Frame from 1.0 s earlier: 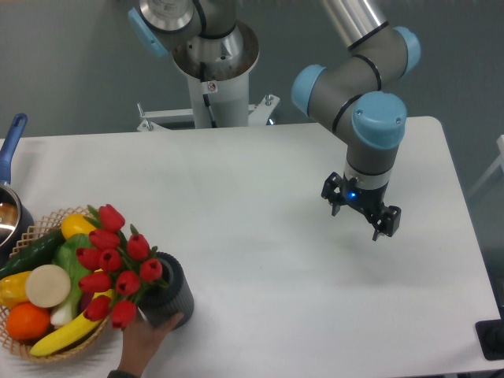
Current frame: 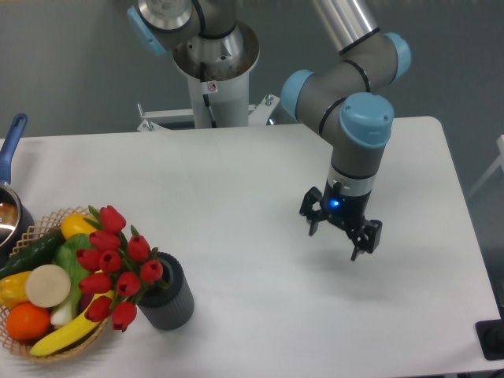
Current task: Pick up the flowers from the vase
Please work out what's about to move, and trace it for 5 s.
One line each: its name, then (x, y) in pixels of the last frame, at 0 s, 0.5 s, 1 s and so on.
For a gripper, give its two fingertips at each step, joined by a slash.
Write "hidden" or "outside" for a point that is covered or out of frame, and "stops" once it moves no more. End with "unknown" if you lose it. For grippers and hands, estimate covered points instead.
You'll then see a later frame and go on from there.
bouquet of red tulips: (120, 267) (120, 267) (120, 267) (120, 267) (120, 267) (120, 267) (117, 271) (117, 269) (117, 260) (121, 250) (126, 241)
dark grey ribbed vase: (165, 291) (165, 291) (165, 291) (165, 291) (165, 291) (165, 291) (162, 288) (156, 284) stops
gripper: (354, 255)/(315, 233) (312, 280)/(271, 253) (259, 284)/(221, 249) (193, 280)/(161, 238) (167, 278)/(141, 235) (154, 290)/(130, 246) (135, 278)/(131, 270) (136, 274)/(134, 271) (134, 268)/(133, 265) (132, 256)/(130, 252) (131, 248)/(129, 244)

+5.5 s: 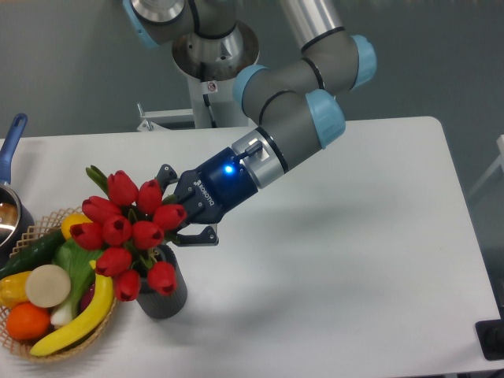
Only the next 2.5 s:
bouquet of red tulips: (131, 232) (135, 218) (156, 207) (217, 214) (287, 264) (335, 275)
gripper: (138, 245)/(134, 239) (140, 233)/(136, 226) (154, 225)/(149, 218) (208, 231)/(204, 226) (281, 264)/(275, 260) (342, 260)/(339, 259)

